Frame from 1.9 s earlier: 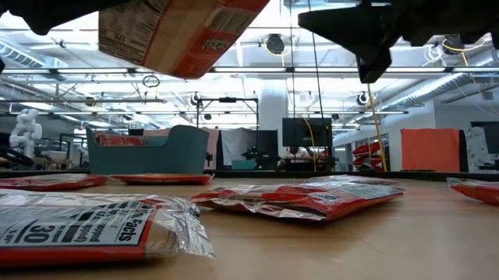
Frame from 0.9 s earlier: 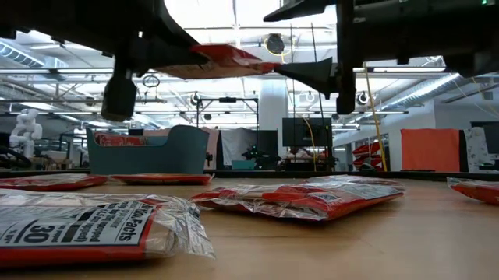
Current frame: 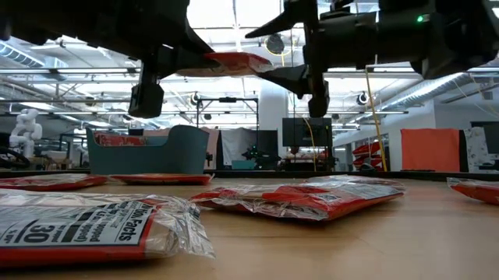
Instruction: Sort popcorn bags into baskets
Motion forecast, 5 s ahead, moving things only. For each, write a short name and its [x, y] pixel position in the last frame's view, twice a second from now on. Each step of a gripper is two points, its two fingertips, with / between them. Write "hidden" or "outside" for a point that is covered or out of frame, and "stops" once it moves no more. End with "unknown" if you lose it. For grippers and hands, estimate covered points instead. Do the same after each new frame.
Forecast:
red popcorn bag: [225, 65] [225, 68] [231, 72] [240, 81] [242, 79] [236, 98] [231, 113] stops
robot's left gripper: [219, 60]/[219, 64] [220, 64]/[220, 68] [221, 67]/[220, 70] [231, 78]/[231, 81] [231, 75]/[232, 88] [221, 29]/[232, 36] [207, 31]/[208, 24] [204, 80]/[202, 60] [225, 100]/[226, 83] [233, 83]/[233, 71] [234, 102]/[234, 92]
robot's right gripper: [247, 38]/[254, 71] [247, 61]/[251, 75] [257, 60]/[263, 98] [237, 73]/[242, 94] [242, 78]/[243, 80] [240, 90]/[241, 91] [244, 99]/[244, 100] stops

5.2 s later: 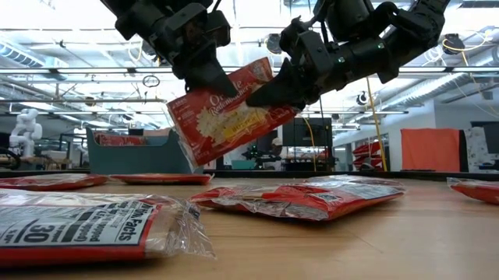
red popcorn bag: [230, 113] [226, 115] [205, 93] [175, 77] [150, 110] [150, 126] [148, 128] [144, 133] [142, 141] [141, 149] [139, 151]
robot's left gripper: [234, 100]/[234, 96] [230, 101]/[229, 98] [212, 86]/[213, 85] [175, 68]/[176, 68] [155, 106]/[157, 106] [153, 121]/[155, 121] [148, 121]/[151, 121] [144, 130]/[146, 131] [135, 137]/[141, 140] [145, 127]/[155, 131] [174, 152]/[177, 153]
robot's right gripper: [246, 101]/[246, 102] [250, 77]/[252, 83] [273, 65]/[279, 69] [297, 68]/[296, 75] [298, 82]/[298, 89] stops

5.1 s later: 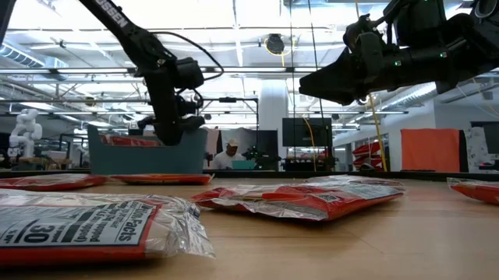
robot's left gripper: [176, 157]/[178, 157] [175, 141]/[176, 141] [164, 102]/[165, 102] [124, 115]/[125, 114] [99, 141]/[100, 142] [92, 146]/[94, 147] [93, 140]/[95, 141] [82, 148]/[84, 149] [90, 142]/[92, 143] [122, 108]/[125, 109] [160, 127]/[162, 127]
robot's right gripper: [298, 81]/[298, 89] [298, 80]/[298, 88] [246, 60]/[251, 65] [201, 94]/[202, 94] [200, 93]/[200, 94] [200, 99]/[201, 100] [200, 103]/[201, 103] [199, 103]/[200, 104] [200, 107]/[201, 108] [204, 113]/[205, 114] [208, 121]/[209, 122]

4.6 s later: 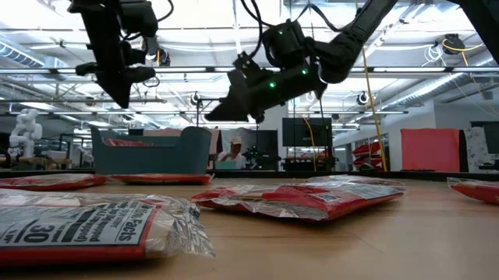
robot's left gripper: [126, 108]/[128, 109] [166, 130]/[168, 130] [187, 160]/[188, 160] [179, 160]/[181, 159] [171, 137]/[174, 137] [153, 149]/[163, 151] [154, 163]/[163, 167] [151, 164]/[161, 167] [157, 170]/[162, 170] [158, 162]/[158, 162] [154, 146]/[156, 147]

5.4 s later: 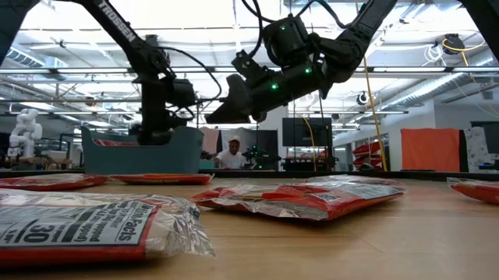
robot's left gripper: [150, 163]/[156, 168] [155, 171]/[162, 174] [160, 172]/[160, 172] [162, 133]/[162, 133] [143, 164]/[148, 167] [155, 158]/[162, 161] [158, 154]/[164, 158] [169, 138]/[179, 142] [145, 120]/[158, 125] [107, 135]/[126, 141] [114, 145]/[130, 150]
robot's right gripper: [207, 121]/[208, 121] [207, 121]/[208, 121] [208, 122]/[209, 122] [207, 120]/[208, 120] [205, 118]/[206, 119] [207, 123]/[208, 123] [209, 129]/[210, 129] [208, 132]/[209, 132] [215, 139]/[216, 139] stops

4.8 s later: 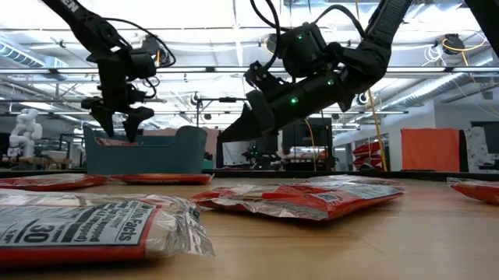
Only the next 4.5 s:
red popcorn bag: [121, 151] [124, 152] [129, 141] [158, 114] [162, 135] [165, 149] hidden hidden hidden hidden
robot's left gripper: [113, 136]/[132, 142] [120, 152]/[133, 156] [138, 136]/[140, 137] [167, 107]/[168, 107] [172, 138]/[172, 137] [185, 145]/[185, 148] [173, 138]/[179, 143] [180, 101]/[180, 100] [149, 99]/[148, 97] [142, 96]/[141, 95]
robot's right gripper: [218, 140]/[219, 140] [218, 140]/[219, 140] [218, 140]/[219, 140] [218, 140]/[219, 140] [218, 140]/[219, 140] [218, 140]/[219, 140] [219, 141]/[219, 141] [213, 136]/[215, 137] [204, 151]/[214, 148] [206, 183]/[217, 175]

